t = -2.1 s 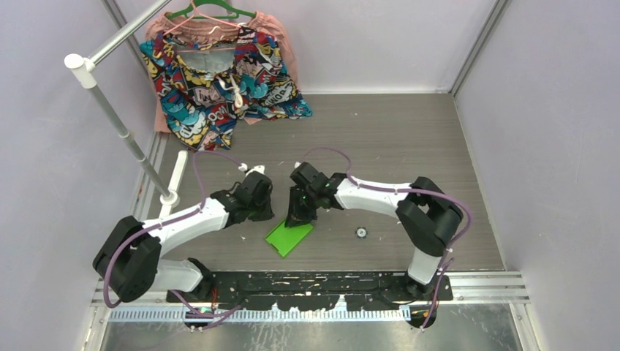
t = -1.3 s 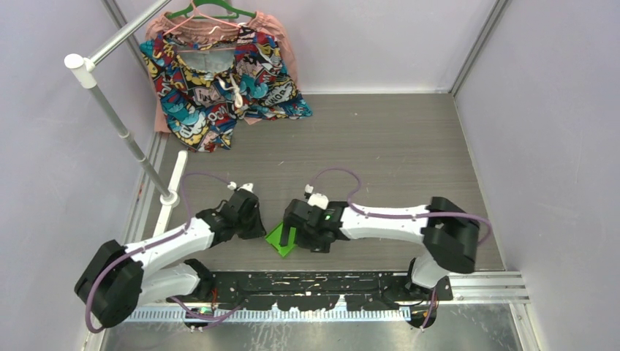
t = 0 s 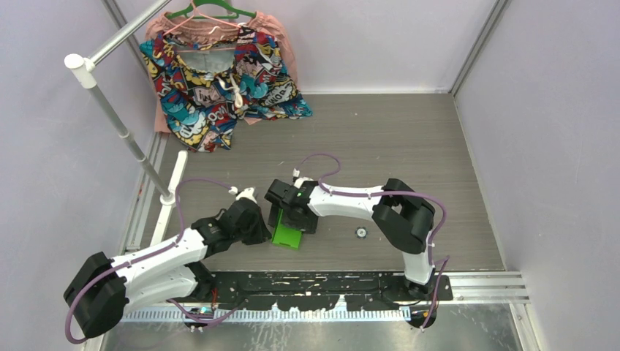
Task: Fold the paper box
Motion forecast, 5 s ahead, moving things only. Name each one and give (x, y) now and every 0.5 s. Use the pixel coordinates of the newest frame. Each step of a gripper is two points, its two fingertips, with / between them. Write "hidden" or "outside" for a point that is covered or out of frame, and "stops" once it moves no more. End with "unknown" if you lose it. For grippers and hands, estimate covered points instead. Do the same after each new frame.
green paper box: (290, 227) (285, 230) (286, 230) (288, 231) (297, 228) (308, 223) stops
robot's left gripper: (270, 235)/(270, 235) (268, 239)/(269, 239) (269, 239)/(269, 239) (272, 238)/(272, 237) (273, 235)/(274, 235) (293, 223)/(294, 223) (294, 217)/(295, 217) (272, 215)/(280, 213) (286, 216)/(287, 216) (304, 216)/(305, 216) (300, 215)/(301, 215)
robot's right gripper: (276, 226)/(303, 231) (271, 227)/(298, 232) (270, 228)/(298, 231) (272, 229)/(299, 229) (275, 229)/(302, 226) (295, 220)/(321, 223) (302, 211)/(330, 213) (309, 209)/(337, 214) (334, 216)/(335, 217) (332, 226)/(332, 226) (327, 226)/(328, 226)

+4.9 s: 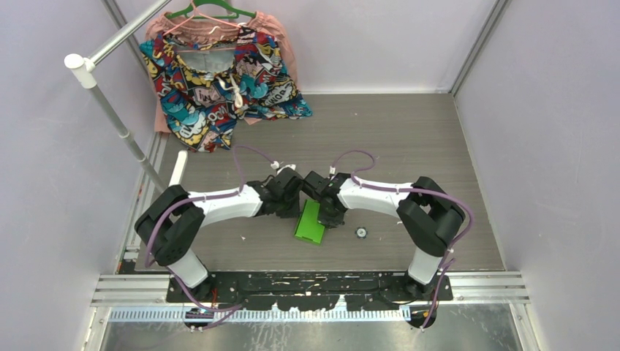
green paper box: (312, 222) (308, 222) (305, 223) (309, 221) (300, 223) hidden (246, 179) (242, 177) (242, 177) (242, 177) (266, 183)
robot's left gripper: (300, 215)/(301, 215) (293, 210)/(295, 210) (277, 223)/(279, 223) (294, 221)/(296, 221) (286, 222)/(287, 222) (298, 206)/(299, 206) (319, 200)/(321, 200) (242, 158)/(246, 157) (214, 179)/(218, 177) (215, 173)/(218, 171) (243, 179)/(245, 178)
robot's right gripper: (328, 227)/(328, 227) (323, 223)/(325, 223) (329, 225)/(331, 225) (323, 227)/(325, 227) (311, 229)/(313, 229) (272, 227)/(273, 228) (293, 227)/(295, 228) (291, 196)/(295, 196) (298, 193)/(303, 193) (303, 194)/(307, 195) (308, 190)/(313, 190)

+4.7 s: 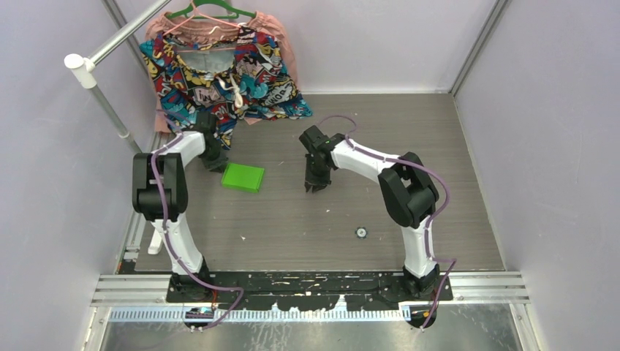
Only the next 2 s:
green paper box: (242, 177) (287, 187) (332, 197) (344, 198) (345, 198)
robot's left gripper: (222, 171)/(225, 170) (264, 188)/(267, 188) (265, 185)/(292, 185) (221, 163)/(252, 161) (204, 174)/(234, 173)
robot's right gripper: (307, 190)/(312, 191) (313, 198)/(318, 198) (352, 168)/(364, 170) (374, 156)/(404, 161) (369, 154)/(398, 159)

